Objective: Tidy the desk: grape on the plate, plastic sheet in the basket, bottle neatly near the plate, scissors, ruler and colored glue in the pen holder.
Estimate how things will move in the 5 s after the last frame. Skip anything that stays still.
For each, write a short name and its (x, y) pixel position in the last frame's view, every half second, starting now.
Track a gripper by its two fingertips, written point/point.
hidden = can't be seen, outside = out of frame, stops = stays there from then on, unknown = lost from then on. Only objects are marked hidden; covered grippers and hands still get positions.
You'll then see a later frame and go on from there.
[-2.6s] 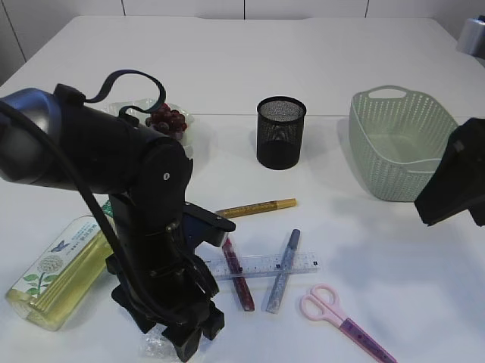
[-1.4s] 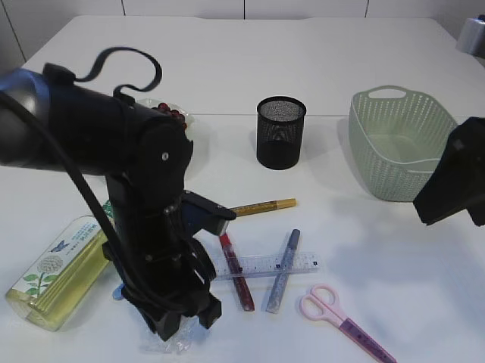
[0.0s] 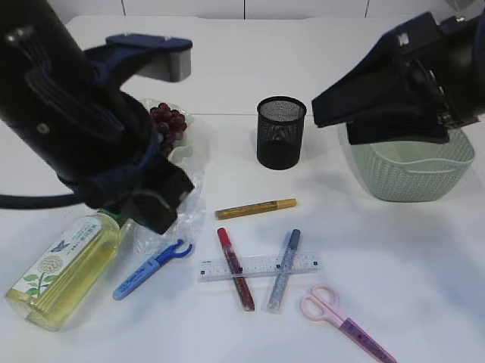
crumpled clear plastic sheet: (170, 203) (214, 129) (252, 77) (275, 67) (292, 65) (309, 64) (325, 65) (332, 71) (333, 73) (334, 78) (335, 91)
robot's left gripper: (162, 217)/(166, 219) (202, 130)/(206, 131) (235, 99)/(239, 99) (256, 83)/(261, 82) (283, 76)/(288, 75) (286, 68)/(291, 67) (307, 73)/(312, 72) (309, 75)/(315, 74) (312, 74)/(318, 72) (305, 76)/(328, 70) (295, 92)/(323, 88)
robot's right gripper: (312, 113)/(340, 131) (277, 47)/(294, 75) (273, 1)/(284, 41) (273, 1)/(284, 40) outside/(283, 37) outside/(283, 35) outside/(281, 25) (279, 19)/(279, 21) (279, 20)/(279, 21) (279, 24)/(279, 25) (280, 40)/(281, 41)

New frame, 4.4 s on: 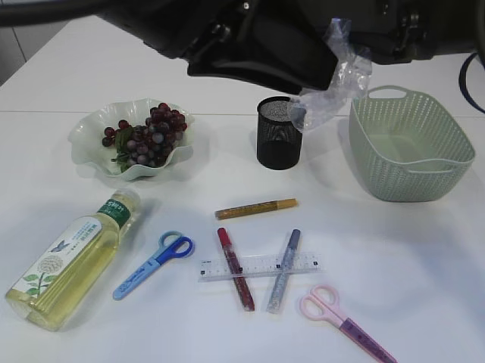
crumpled clear plastic sheet: (333, 76) (334, 89) (338, 108) (352, 120) (369, 104) (392, 87) (413, 95) (429, 110) (427, 112) hidden hidden
robot's left gripper: (306, 76)/(327, 71) (298, 89)/(326, 84) (236, 145)/(257, 152) (153, 168)/(173, 179) (107, 147)/(131, 157) (101, 140)/(125, 150) (100, 133)/(123, 144) (103, 129)/(127, 139) (107, 125)/(130, 136) stops
robot's right gripper: (279, 24)/(279, 25) (280, 36)/(280, 37) (288, 64)/(288, 64) (320, 80)/(321, 80) (345, 83)/(346, 83) (374, 60)/(375, 60) (408, 71)/(409, 71) (417, 85)/(418, 85) (413, 89)/(419, 88) (406, 104)/(423, 99) (457, 112)/(472, 108)

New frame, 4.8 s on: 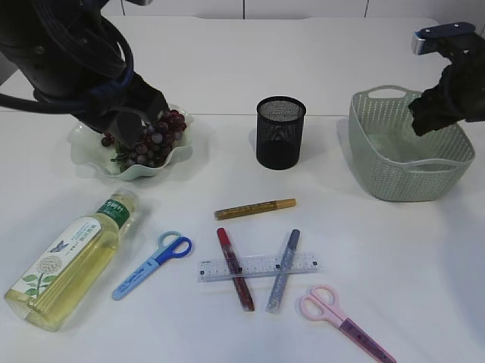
robot's left gripper: (108, 125)/(131, 135) (106, 125)/(129, 135) (104, 130)/(129, 140) (98, 142)/(135, 155) (33, 132)/(74, 137) (52, 174)/(87, 183) (50, 181)/(82, 193) (59, 206)/(102, 221) (60, 231)/(100, 243) (73, 246)/(110, 258) (78, 247)/(106, 256)
robot's right gripper: (420, 129)/(436, 124) (470, 88)/outside outside outside outside outside outside outside outside outside outside

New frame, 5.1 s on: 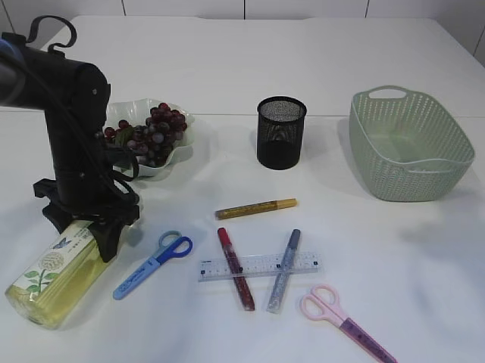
bottle of yellow tea: (70, 260) (75, 246) (53, 199) (39, 175) (29, 166) (42, 149) (68, 160) (89, 169) stops
robot's left gripper: (79, 248)/(107, 256) (78, 235)/(107, 238) (45, 183)/(79, 183) (32, 166)/(65, 163) (5, 126)/(40, 128) (22, 138)/(56, 141) (68, 146)/(99, 150) (82, 158)/(111, 162) (80, 157)/(117, 163) (68, 140)/(109, 146) (23, 71)/(70, 76)

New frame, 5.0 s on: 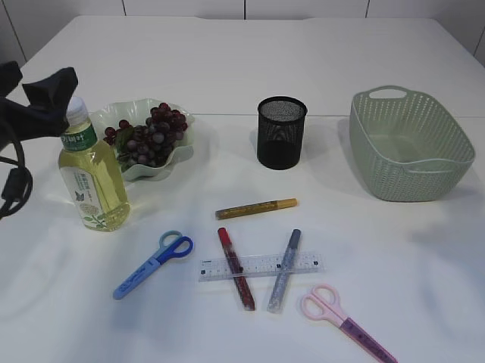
robot's left gripper: (23, 71)/(70, 76) outside/(32, 80) outside outside stops
robot's right gripper: outside outside outside (483, 175)/outside (388, 267)/(418, 246) (372, 274)/(401, 252) (345, 315)/(370, 289) (344, 341)/(368, 314) (334, 331)/(357, 305) (332, 328)/(352, 306) (339, 341)/(359, 319)

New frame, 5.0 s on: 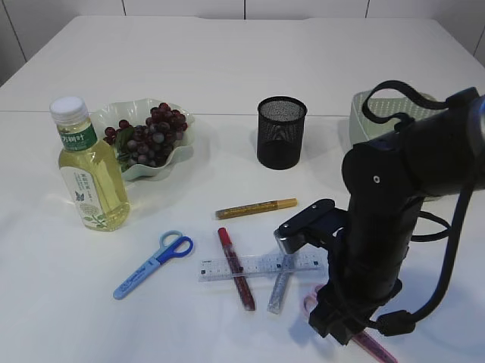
robot's right gripper: (339, 341)/(359, 319) (335, 337)/(354, 314) (338, 344)/(357, 322) (341, 355)/(361, 332) (342, 352)/(361, 329) (343, 352)/(362, 329) (346, 343)/(357, 330) (347, 341)/(355, 331) (346, 344)/(355, 335) (360, 359)/(369, 349) (352, 335)/(361, 326)

